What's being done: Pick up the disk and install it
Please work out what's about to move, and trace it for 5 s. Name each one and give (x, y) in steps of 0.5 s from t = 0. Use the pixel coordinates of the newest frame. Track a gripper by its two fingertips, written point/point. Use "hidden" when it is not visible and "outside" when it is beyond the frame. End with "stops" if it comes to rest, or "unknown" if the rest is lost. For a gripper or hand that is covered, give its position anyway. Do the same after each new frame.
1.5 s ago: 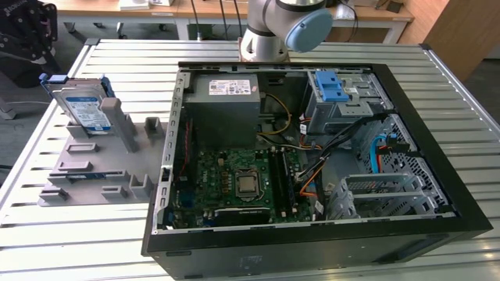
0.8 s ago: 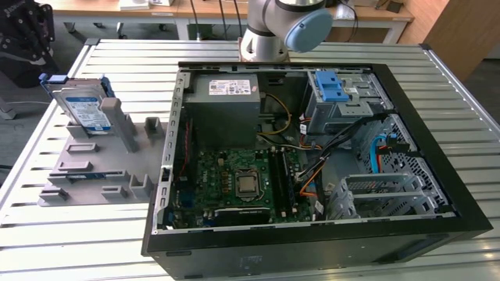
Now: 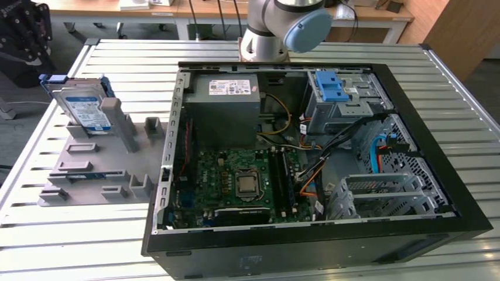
gripper: (52, 74)/(50, 76) (56, 72)/(49, 80) (58, 71)/(49, 85) (60, 72)/(50, 90) (62, 75)/(52, 92) (64, 78)/(54, 95) (65, 81)/(56, 98) (65, 82)/(57, 98) (66, 84)/(58, 98) stops

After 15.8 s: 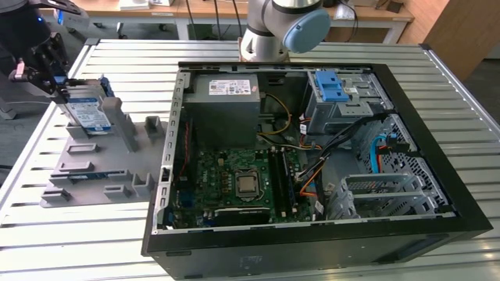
hard disk in blue caddy: (85, 106) (85, 106) (85, 106) (85, 106) (85, 106) (84, 105) (82, 103) (80, 101) stops
gripper: (70, 94)/(64, 106) (70, 94)/(64, 106) (69, 95)/(64, 105) (69, 95)/(64, 105) (69, 95)/(64, 105) (68, 93)/(63, 103) (66, 91)/(61, 100) (65, 89)/(60, 98) stops

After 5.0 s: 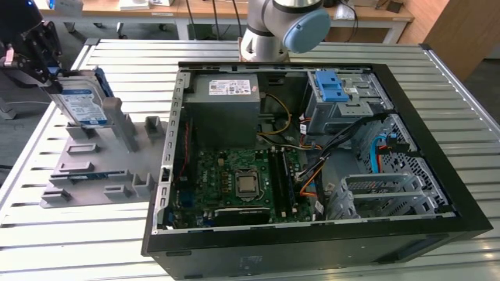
hard disk in blue caddy: (79, 98) (78, 97) (78, 96) (77, 95) (77, 94) (76, 93) (76, 93) (75, 92) (75, 90) stops
gripper: (63, 86)/(58, 96) (62, 85)/(57, 94) (61, 84)/(56, 93) (61, 83)/(55, 92) (60, 82)/(55, 91) (59, 81)/(54, 90) (59, 80)/(53, 90) (58, 79)/(53, 88) (57, 78)/(52, 87) (56, 76)/(51, 86) (55, 75)/(49, 84)

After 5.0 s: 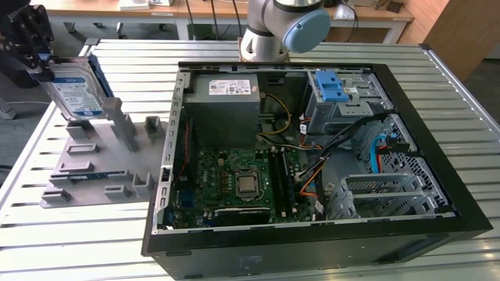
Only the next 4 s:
hard disk in blue caddy: (73, 87) (72, 86) (71, 84) (70, 83) (69, 82) (68, 80) (67, 79) stops
gripper: (55, 75)/(49, 84) (54, 73)/(48, 82) (52, 71)/(47, 80) (51, 69)/(45, 78) (50, 67)/(44, 77) (49, 66)/(43, 75) (48, 65)/(42, 74) stops

